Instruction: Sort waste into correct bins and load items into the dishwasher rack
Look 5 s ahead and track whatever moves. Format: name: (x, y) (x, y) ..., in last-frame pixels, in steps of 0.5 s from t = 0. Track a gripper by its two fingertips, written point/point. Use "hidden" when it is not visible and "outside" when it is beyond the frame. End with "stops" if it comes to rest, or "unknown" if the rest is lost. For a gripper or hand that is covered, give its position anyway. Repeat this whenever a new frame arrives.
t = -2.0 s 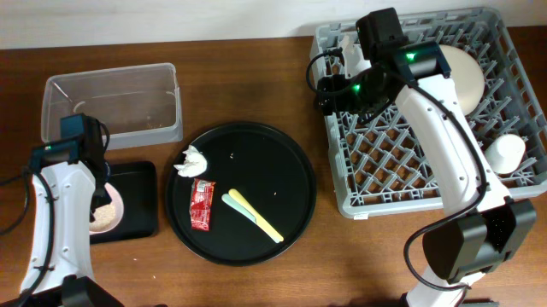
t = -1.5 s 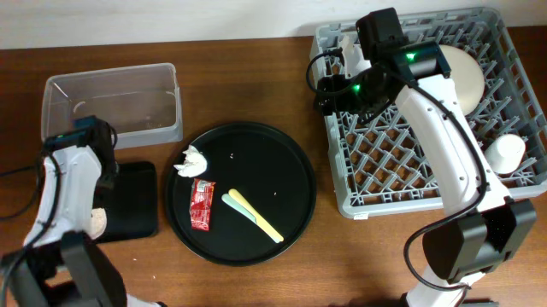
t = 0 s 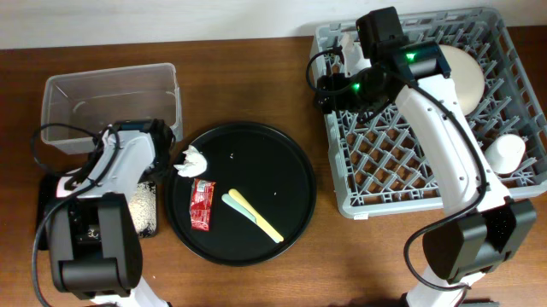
pink bowl: (77, 184) (86, 182) (95, 180) (101, 178) (105, 182) (143, 191) (222, 165) (241, 162) (240, 163) (245, 157) (251, 150)
robot's left gripper: (67, 188)/(67, 188) (88, 174)/(88, 174) (87, 176)/(87, 176) (97, 176)/(97, 176) (88, 186)/(88, 186) (118, 175)/(118, 175) (210, 156)/(210, 156) (181, 147)/(212, 142) (40, 166)/(89, 135) stops
robot's right gripper: (314, 103)/(346, 102) (314, 103)/(346, 102) (314, 103)/(346, 102) (314, 103)/(346, 102) (314, 104)/(347, 103) (315, 105)/(347, 104) (317, 107)/(351, 105) (279, 144)/(307, 137) (257, 172)/(272, 166) (262, 164)/(267, 163) (275, 136)/(276, 136)

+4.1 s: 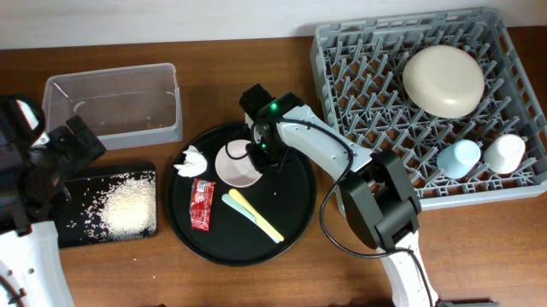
pink bowl: (239, 163) (246, 156) (260, 134) hidden (429, 66) (427, 59) (421, 59) (414, 67) (414, 68) (406, 70) (398, 72)
robot's right gripper: (260, 170)/(269, 166) (263, 164)/(265, 163) (282, 121)/(282, 121) (390, 42)/(390, 41) (446, 43)/(447, 43) (439, 53)/(439, 53) (431, 55)/(432, 55) (423, 60)/(424, 60) (420, 61)/(421, 60) (401, 61)/(402, 61) (399, 64)/(399, 64)

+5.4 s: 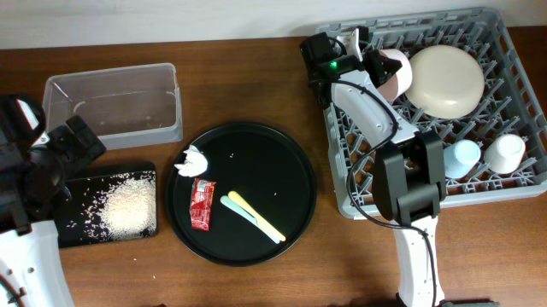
pink bowl: (392, 74) (395, 72) (396, 71) (393, 73) (391, 74) (371, 89) (363, 90) (363, 90) (363, 90) (363, 90) (366, 83)
robot's right gripper: (400, 65)/(400, 65) (400, 64)/(401, 64) (404, 63)/(404, 62) (395, 65)/(395, 65) (394, 67)/(394, 66) (358, 80)/(371, 68) (325, 82)/(341, 68) (364, 65)/(386, 64) (358, 66)/(364, 66) (384, 87)/(385, 87) (346, 93)/(346, 93)

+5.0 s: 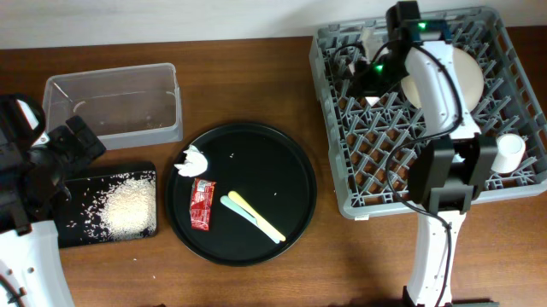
yellow plastic knife: (256, 216) (256, 216) (256, 216) (256, 216) (256, 216) (256, 216) (256, 216) (258, 215) (262, 214) (267, 207) (287, 179)
robot's right gripper: (349, 93)/(349, 93) (364, 69)/(364, 69) (390, 66)/(391, 67) (342, 79)/(343, 79) (271, 123)/(287, 112) (263, 230)/(274, 215) (252, 213)/(259, 203) (256, 223)/(266, 210) (261, 221)/(265, 216) (263, 213)/(263, 213) (270, 154)/(271, 153)

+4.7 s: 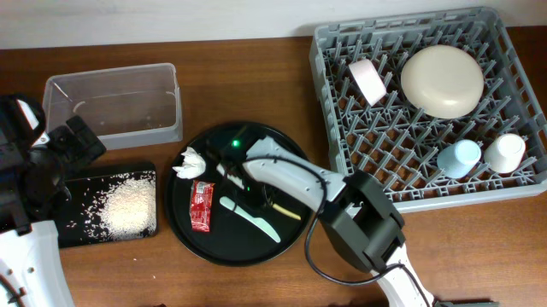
yellow plastic knife: (269, 201) (302, 159) (335, 117) (346, 104) (341, 109) (338, 113) stops
mint green plastic knife: (251, 219) (251, 219) (251, 219) (251, 219) (251, 219) (251, 219) (251, 219) (257, 211) (290, 171) (347, 102) (357, 117)
robot's right gripper: (268, 200)/(269, 199) (304, 100)/(305, 99) (350, 81)/(350, 81) (337, 95)/(351, 93) (262, 153)/(275, 143) (241, 234)/(247, 216) (246, 228)/(250, 216) (251, 219)/(252, 215) (270, 167)/(272, 164) (341, 88)/(345, 87) (350, 103)/(353, 103)

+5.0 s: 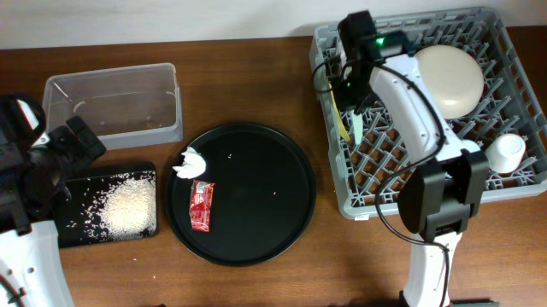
mint green plastic knife: (357, 117) (355, 139) (353, 161) (352, 165) stops
robot's left gripper: (39, 168)/(88, 135) (39, 167)/(88, 135) (39, 167)/(88, 135) (39, 167)/(88, 135) (39, 167)/(88, 135) (44, 165)/(92, 134) (107, 142)/(147, 128) (155, 163)/(196, 158) (171, 167)/(199, 164) (183, 169)/(206, 168) (193, 161)/(193, 161)
robot's right gripper: (350, 103)/(353, 103) (335, 116)/(351, 112) (313, 88)/(333, 80) (332, 91)/(359, 79) (384, 125)/(441, 101) (391, 136)/(455, 109) (390, 137)/(454, 110) (379, 129)/(441, 103) (350, 125)/(404, 100) (351, 134)/(404, 109) (351, 134)/(404, 109)

